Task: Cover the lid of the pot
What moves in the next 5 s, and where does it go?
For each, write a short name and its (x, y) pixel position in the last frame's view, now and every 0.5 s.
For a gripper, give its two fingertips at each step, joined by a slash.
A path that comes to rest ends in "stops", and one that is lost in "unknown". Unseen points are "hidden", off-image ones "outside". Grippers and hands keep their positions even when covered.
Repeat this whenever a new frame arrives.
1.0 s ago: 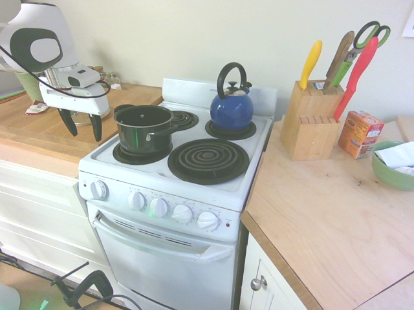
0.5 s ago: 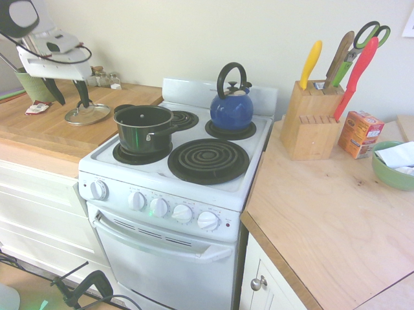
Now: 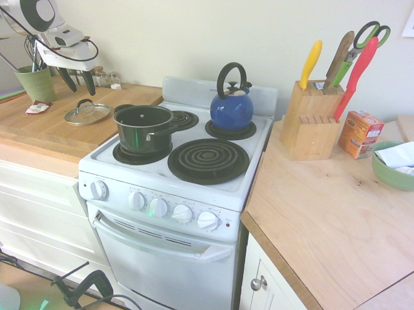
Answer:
glass pot lid: (87, 113) (87, 113) (87, 113) (87, 113) (88, 113) (90, 110) (90, 84) (104, 70) (121, 94) (141, 109) (147, 109)
gripper: (92, 93)/(76, 90) (93, 101)/(81, 97) (95, 106)/(83, 101) (93, 107)/(84, 104) (87, 108)/(83, 107) (89, 105)/(88, 105) (91, 71)/(91, 71) (106, 61)/(106, 61) (122, 84)/(122, 84) (143, 100)/(143, 100) (148, 101)/(148, 101)

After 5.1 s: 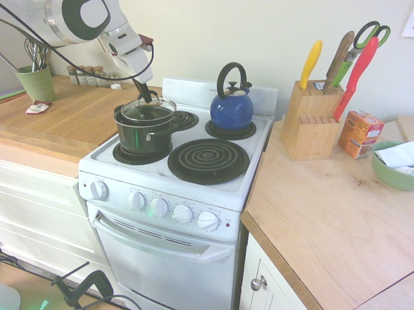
glass pot lid: (148, 108) (144, 111) (140, 113) (135, 111) (143, 113) (141, 112) stops
gripper: (148, 100)/(148, 100) (141, 94)/(141, 94) (141, 104)/(141, 104) (135, 101)/(135, 101) (144, 103)/(144, 103) (141, 100)/(141, 100) (139, 103)/(139, 103) (138, 106)/(138, 106) (140, 106)/(140, 106) (137, 104)/(134, 102) (101, 45)/(90, 45)

